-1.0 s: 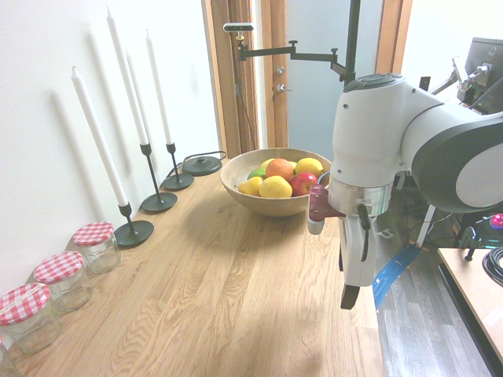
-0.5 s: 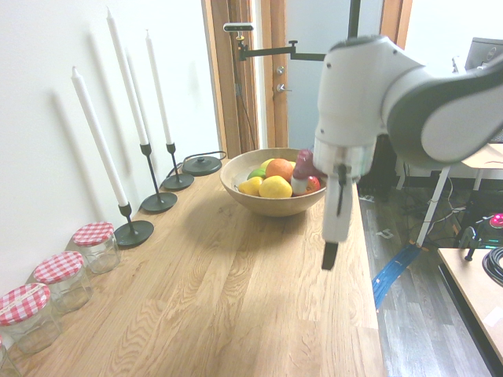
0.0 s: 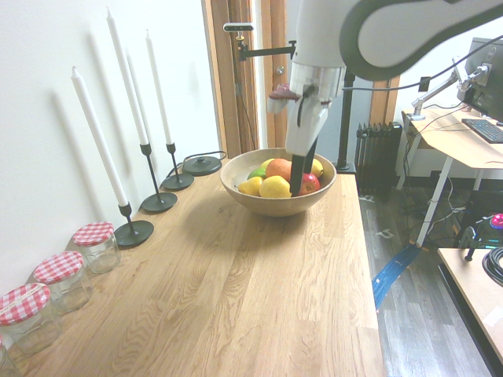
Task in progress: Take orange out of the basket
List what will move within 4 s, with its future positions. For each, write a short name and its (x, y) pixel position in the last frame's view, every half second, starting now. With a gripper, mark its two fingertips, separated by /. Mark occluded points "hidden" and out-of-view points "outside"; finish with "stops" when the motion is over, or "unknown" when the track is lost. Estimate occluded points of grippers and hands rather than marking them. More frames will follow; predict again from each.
orange: (279, 172) (279, 172) (279, 172) (280, 170) (280, 169) (272, 161) (254, 144) (257, 212) (261, 281)
gripper: (304, 173)/(295, 191) (294, 146)/(281, 158) (291, 143)/(277, 153) (292, 165)/(280, 176) (288, 166)/(276, 176) (282, 160)/(272, 169) (260, 143)/(252, 154) (269, 220)/(262, 241) (265, 268)/(259, 292)

